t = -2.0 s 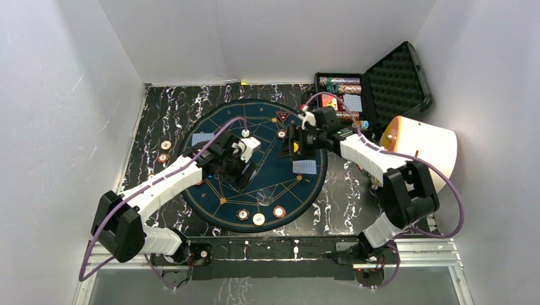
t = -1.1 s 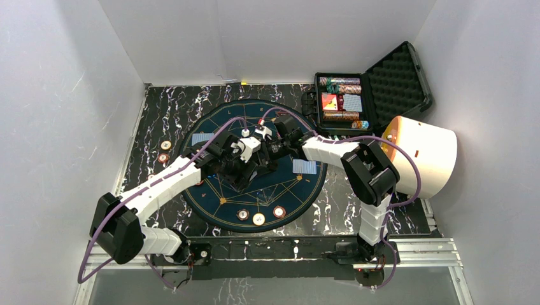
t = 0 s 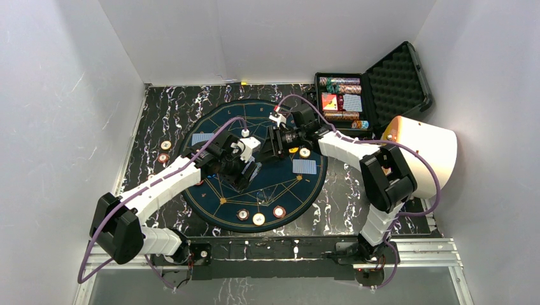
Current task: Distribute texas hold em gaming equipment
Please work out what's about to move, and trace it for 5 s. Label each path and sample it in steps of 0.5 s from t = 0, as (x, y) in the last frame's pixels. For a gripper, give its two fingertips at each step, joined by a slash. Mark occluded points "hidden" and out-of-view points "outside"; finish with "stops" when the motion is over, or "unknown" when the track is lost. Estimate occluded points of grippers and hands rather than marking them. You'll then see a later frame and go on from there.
deck of blue-backed cards: (246, 175) (245, 175) (245, 175) (244, 176) (238, 176) (227, 172) (220, 169) (218, 167) (222, 167) (228, 169) (234, 172)
blue-backed playing card: (251, 169) (251, 169) (251, 168) (256, 163) (270, 165) (276, 190) (247, 201) (230, 206) stops
left gripper: (234, 174)/(250, 183) (234, 174)/(250, 183) (234, 174)/(250, 183) (233, 174)/(249, 183) (227, 174)/(244, 182) (216, 172)/(235, 178) (210, 169)/(229, 174) (208, 167)/(227, 172) (212, 167)/(230, 173) (217, 169)/(235, 175) (224, 171)/(240, 179)
right gripper: (256, 158)/(261, 162) (257, 162)/(260, 164) (259, 161)/(260, 163) (266, 157)/(267, 159) (282, 160)/(283, 162) (284, 183)/(286, 185) (254, 190)/(256, 191) (241, 187)/(243, 188) (252, 169)/(256, 171) (256, 157)/(262, 162) (248, 158)/(254, 163)

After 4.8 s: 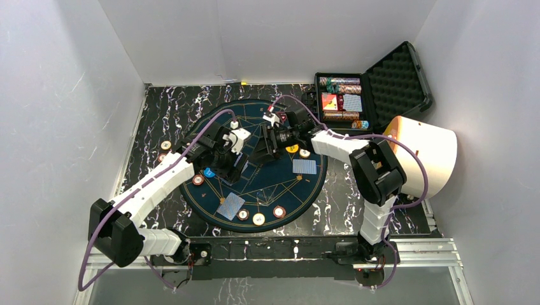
deck of blue-backed cards: (234, 172) (235, 173) (235, 173) (235, 174) (234, 174) (224, 171) (214, 167) (198, 150) (194, 148) (195, 149) (207, 154)
blue-backed playing card: hidden hidden (240, 167) (241, 167) (242, 165) (247, 149) (253, 133) (221, 132) (204, 136) (202, 139) (202, 140)
left gripper: (224, 171)/(240, 179) (224, 171)/(240, 179) (224, 171)/(240, 179) (224, 172)/(240, 180) (224, 172)/(240, 181) (214, 170)/(232, 176) (204, 167)/(224, 172) (188, 151)/(209, 153) (184, 149)/(205, 151) (185, 149)/(206, 151) (197, 154)/(217, 158)
right gripper: (249, 158)/(255, 164) (246, 156)/(252, 161) (248, 159)/(250, 161) (249, 159)/(250, 160) (250, 157)/(251, 159) (257, 143)/(258, 145) (264, 130)/(265, 131) (230, 130)/(231, 133) (211, 130)/(213, 133) (212, 137)/(217, 143) (233, 138)/(238, 145)

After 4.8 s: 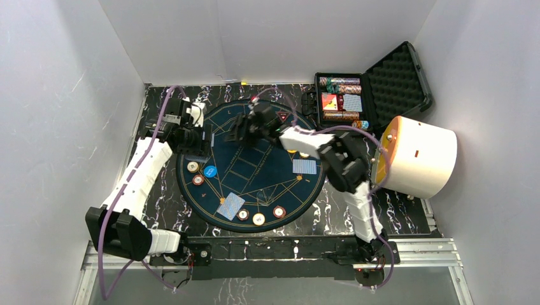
deck of blue-backed cards: (197, 150) (219, 159) (238, 166) stops
blue-backed playing card: hidden hidden hidden hidden (245, 163) (246, 162) (255, 154) (282, 153) (301, 156) (301, 163) (301, 166)
left gripper: (187, 151)/(208, 153) (209, 158)/(227, 164) (228, 164)/(243, 174) stops
right gripper: (225, 135)/(230, 142) (243, 143)/(247, 148) (256, 150)/(260, 154) (252, 151)/(255, 155) (251, 152)/(252, 154) (252, 151)/(253, 153) (262, 147)/(263, 148) (288, 149)/(290, 150) (306, 153)/(308, 156) (309, 148)/(317, 155) (290, 149)/(299, 157)

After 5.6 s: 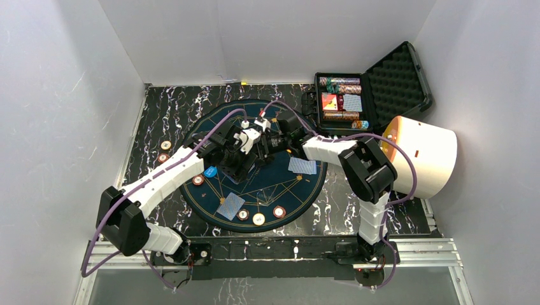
deck of blue-backed cards: (240, 169) (240, 169) (240, 169) (235, 171) (229, 173) (219, 169) (219, 169) (223, 170) (226, 171) stops
blue-backed playing card: hidden (245, 164) (247, 162) (255, 153) (258, 150) (226, 194) (228, 197) (229, 204) stops
left gripper: (229, 166)/(246, 176) (229, 167)/(246, 177) (229, 167)/(246, 177) (225, 169)/(242, 179) (219, 171)/(236, 180) (210, 168)/(228, 175) (210, 168)/(228, 175) (213, 169)/(230, 177) (215, 170)/(233, 178) stops
right gripper: (250, 158)/(256, 164) (250, 154)/(255, 158) (251, 151)/(254, 153) (261, 143)/(262, 145) (266, 141)/(267, 143) (232, 182)/(234, 184) (233, 186)/(236, 187) (251, 162)/(260, 166) (242, 160)/(250, 165) (237, 157)/(243, 163) (239, 154)/(244, 159)

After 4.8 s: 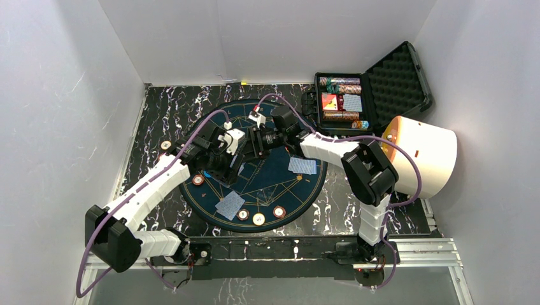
deck of blue-backed cards: (229, 172) (229, 172) (229, 173) (227, 175) (212, 170) (209, 168) (206, 165) (206, 165) (207, 165) (208, 166) (212, 166)
red number card with blue back: hidden (236, 166) (239, 161) (249, 151) (256, 159) (244, 169) (231, 178) stops
left gripper: (219, 171)/(236, 179) (219, 171)/(236, 179) (219, 172)/(236, 180) (217, 174)/(235, 182) (202, 171)/(222, 175) (199, 169)/(218, 172) (195, 167)/(215, 169) (195, 167)/(216, 169) (196, 167)/(216, 169) (197, 167)/(217, 170) (201, 168)/(221, 171)
right gripper: (238, 154)/(243, 160) (242, 154)/(245, 157) (245, 152)/(246, 153) (255, 145)/(256, 147) (263, 157)/(265, 159) (250, 167)/(252, 169) (237, 177)/(239, 179) (238, 177)/(240, 180) (239, 178)/(241, 181) (248, 163)/(248, 178) (251, 149)/(256, 167)

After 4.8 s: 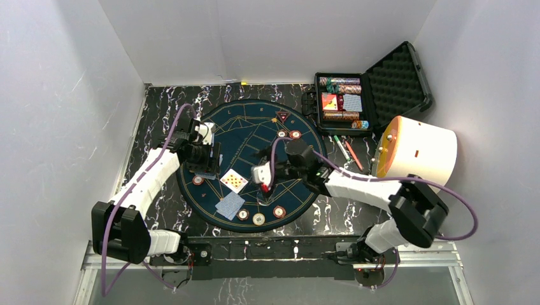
deck of blue-backed cards: (208, 166) (217, 167) (225, 168) (226, 168) (226, 169) (226, 169) (226, 169) (226, 169) (227, 169) (217, 167) (207, 165)
face card with blue back: hidden hidden hidden hidden (232, 163) (235, 160) (235, 158) (234, 158) (237, 156) (241, 159) (246, 163)
left gripper: (197, 168)/(218, 170) (207, 168)/(226, 173) (215, 167)/(233, 174) (216, 168)/(234, 175) (216, 168)/(234, 175) (216, 168)/(234, 175) (216, 168)/(234, 175) (216, 168)/(234, 175) (217, 168)/(234, 175) (207, 167)/(226, 173) (196, 167)/(216, 171)
right gripper: (254, 154)/(252, 176) (247, 142)/(261, 152) (245, 149)/(252, 155) (235, 152)/(241, 157) (236, 150)/(242, 155) (240, 147)/(244, 152) (240, 147)/(243, 150) (239, 149)/(241, 151) (243, 147)/(244, 149) (247, 154)/(249, 156) (252, 163)/(253, 165)

